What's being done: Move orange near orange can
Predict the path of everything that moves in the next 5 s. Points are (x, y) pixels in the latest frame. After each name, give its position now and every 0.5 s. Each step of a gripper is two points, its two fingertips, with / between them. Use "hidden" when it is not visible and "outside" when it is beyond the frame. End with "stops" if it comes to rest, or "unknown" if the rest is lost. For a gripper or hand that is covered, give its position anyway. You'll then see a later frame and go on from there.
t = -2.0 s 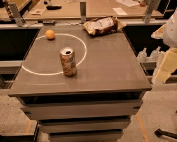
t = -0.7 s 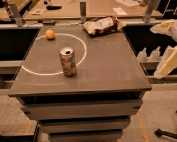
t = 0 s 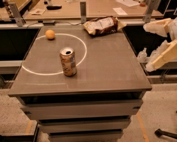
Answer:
robot gripper: (148, 68)/(145, 27) (135, 62)/(137, 29) (125, 56)/(132, 29) (119, 55)/(128, 28) (105, 51)/(118, 26) (93, 47)/(106, 23) (82, 43)/(94, 20) (73, 43)/(89, 21) (70, 44)/(85, 24) (68, 40)/(85, 21) (66, 37)/(84, 18)

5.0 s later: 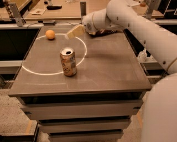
robot gripper: (66, 37)/(84, 18) (63, 37)/(81, 20) (59, 40)/(76, 23) (56, 41)/(71, 24) (53, 39)/(67, 23) (51, 39)/(65, 23) (48, 40)/(62, 24) (47, 39)/(61, 24) (46, 39)/(58, 24) (44, 39)/(55, 24) (43, 40)/(54, 24)

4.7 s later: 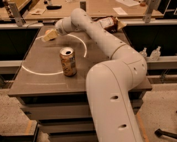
orange fruit: (50, 34) (50, 34) (50, 34) (50, 32) (50, 27) (52, 30) (54, 33) (57, 36) (62, 36) (67, 37) (69, 42)
robot gripper: (43, 40)/(54, 24) (43, 40)/(53, 24) (45, 37)/(52, 27) (46, 33)/(50, 28) (46, 29)/(50, 22) (48, 31)/(51, 25) (50, 34)/(53, 27) (54, 37)/(56, 30) (58, 36)/(61, 30) (63, 37)/(66, 31) (66, 42)/(69, 36)

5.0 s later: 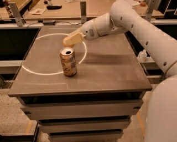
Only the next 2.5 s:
orange fruit: (69, 42) (71, 46) (75, 50) (81, 54) (83, 57) (84, 58)
robot gripper: (66, 42)/(69, 36) (67, 45)/(70, 39) (71, 49)/(75, 43) (77, 54)/(81, 48) (79, 57)/(84, 51) (80, 58)/(84, 52)

